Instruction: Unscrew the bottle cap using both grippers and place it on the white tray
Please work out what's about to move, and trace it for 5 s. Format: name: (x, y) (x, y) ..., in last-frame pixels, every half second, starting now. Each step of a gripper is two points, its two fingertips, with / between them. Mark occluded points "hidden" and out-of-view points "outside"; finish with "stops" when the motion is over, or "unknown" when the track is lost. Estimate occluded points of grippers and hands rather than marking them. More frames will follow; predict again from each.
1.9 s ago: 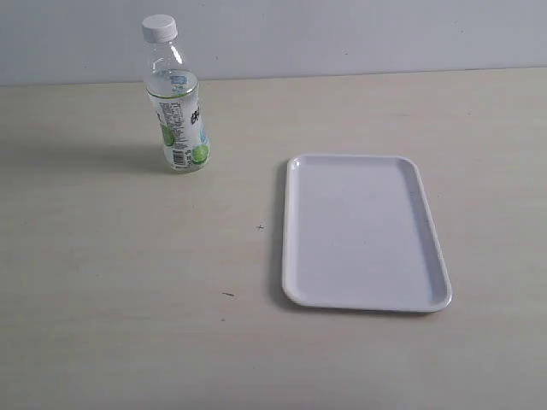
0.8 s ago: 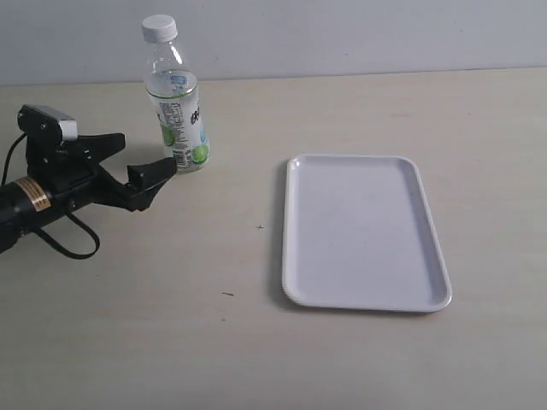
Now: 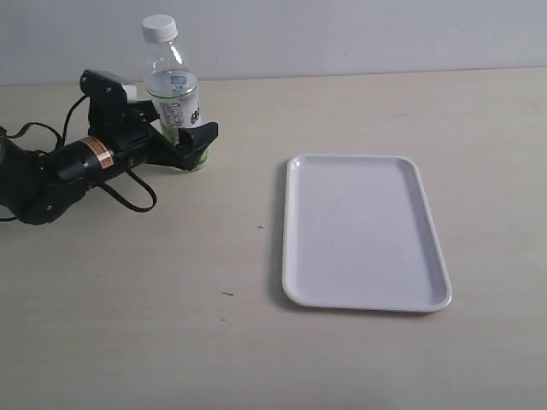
clear plastic bottle: (177, 106) (177, 106) (177, 106) (177, 106) (180, 108) (193, 116) (207, 124) (220, 129) (227, 132) stops
white bottle cap: (159, 28) (159, 28) (159, 28) (160, 28) (164, 31) (185, 43) (207, 56) (232, 67) (244, 73) (247, 71) (250, 69)
robot's left gripper: (170, 104)/(220, 126) (180, 126)/(227, 147) (176, 115)/(224, 135) (180, 106)/(218, 121) (184, 115)/(220, 131) (192, 117)/(221, 132) (208, 122)/(234, 147) (228, 131)/(250, 163) (228, 132)/(249, 165) (223, 133)/(244, 165) (224, 134)/(244, 168)

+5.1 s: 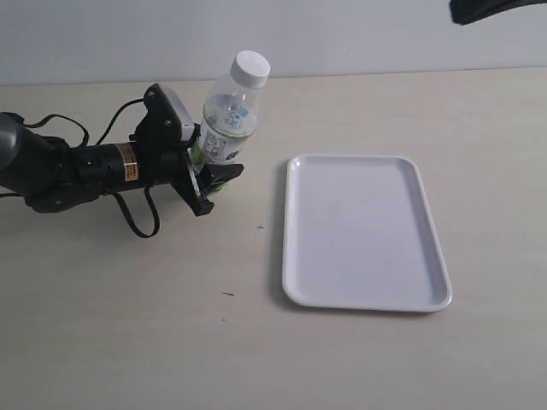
robot's right gripper: (444, 20)/(444, 20) (285, 43)/(305, 42) (249, 69)/(298, 67) (238, 65)/(286, 64) (234, 71)/(282, 62) (233, 89)/(280, 80) (232, 90)/(278, 81) (230, 79)/(277, 71) (231, 78)/(276, 70) (233, 80)/(275, 71) (232, 82)/(274, 73)

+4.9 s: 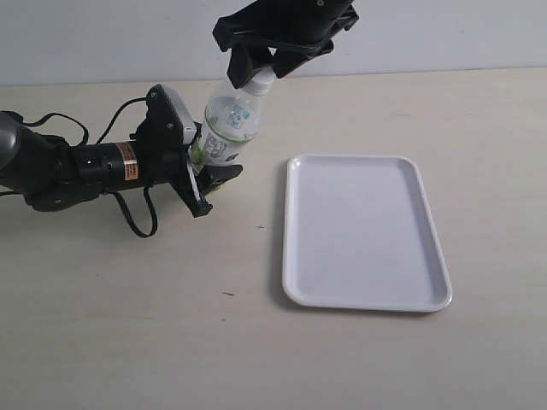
white bottle cap: (256, 76) (258, 76) (257, 76) (255, 76) (253, 75) (249, 75) (244, 75) stops
robot's right gripper: (232, 83)/(274, 74) (236, 81)/(270, 75) (234, 88)/(275, 79) (240, 90)/(272, 82) (241, 92)/(269, 78) (246, 97)/(263, 72) (256, 101)/(247, 65) (256, 100)/(248, 66) (237, 75)/(261, 30) (213, 58)/(263, 43) (218, 73)/(269, 59)

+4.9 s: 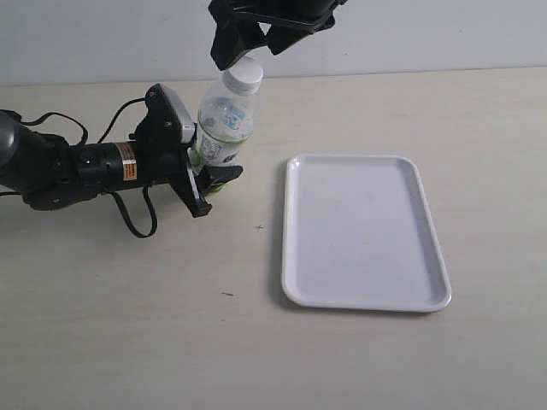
robot's right gripper: (217, 64)/(268, 50) (221, 81)/(268, 67) (221, 86)/(267, 72) (228, 80)/(259, 71) (230, 83)/(256, 68) (235, 89)/(248, 62) (242, 93)/(240, 58) (248, 94)/(234, 56) (254, 88)/(228, 54) (252, 100)/(212, 33) (215, 91)/(240, 42)

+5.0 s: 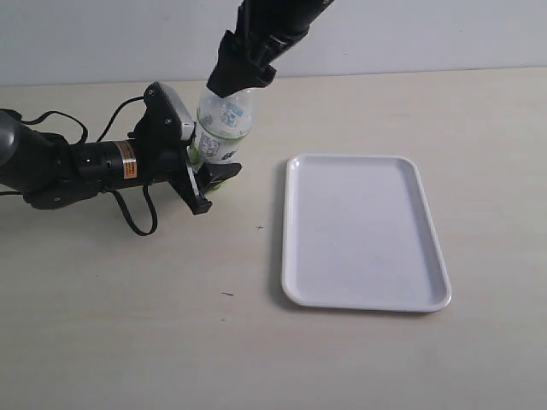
white bottle cap: hidden (235, 69) (234, 68) (233, 67) (233, 67) (233, 67) (232, 66) (224, 62) stops
robot's right gripper: (215, 91)/(240, 42) (213, 87)/(254, 70) (220, 78)/(248, 67) (215, 70)/(248, 57) (217, 75)/(248, 57) (218, 81)/(248, 60) (222, 78)/(243, 58) (231, 67)/(232, 60) (232, 68)/(232, 60) (208, 50)/(252, 27) (204, 61)/(251, 44)

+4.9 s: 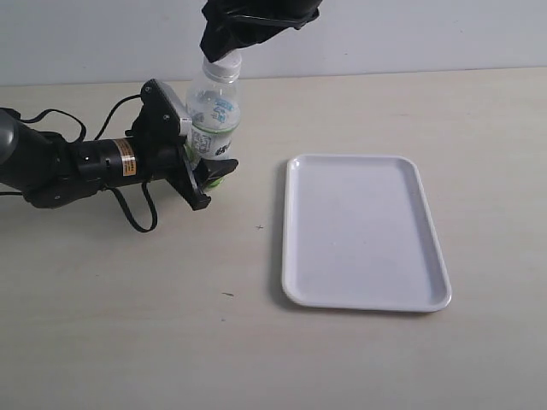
clear plastic bottle: (213, 124) (213, 124) (213, 124) (214, 124) (215, 124) (214, 124) (214, 124) (216, 122) (217, 119) (213, 114) (205, 112)
white bottle cap: (222, 61) (222, 61) (223, 61) (225, 61) (227, 61) (225, 61) (223, 61) (228, 57) (232, 36) (296, 26) (355, 93)
robot's left gripper: (219, 133)/(240, 165) (219, 133)/(240, 165) (219, 133)/(240, 165) (219, 133)/(240, 165) (219, 133)/(240, 165) (219, 133)/(240, 165) (219, 133)/(239, 165) (218, 132)/(239, 164) (218, 132)/(239, 164) (215, 131)/(240, 157) (209, 126)/(235, 147)
robot's right gripper: (206, 56)/(253, 39) (186, 70)/(231, 48) (200, 80)/(245, 56) (204, 76)/(243, 55) (208, 73)/(237, 58) (208, 76)/(234, 57) (213, 85)/(226, 54) (224, 86)/(213, 46) (229, 76)/(214, 38) (243, 14)/outside (331, 119)/(360, 98)

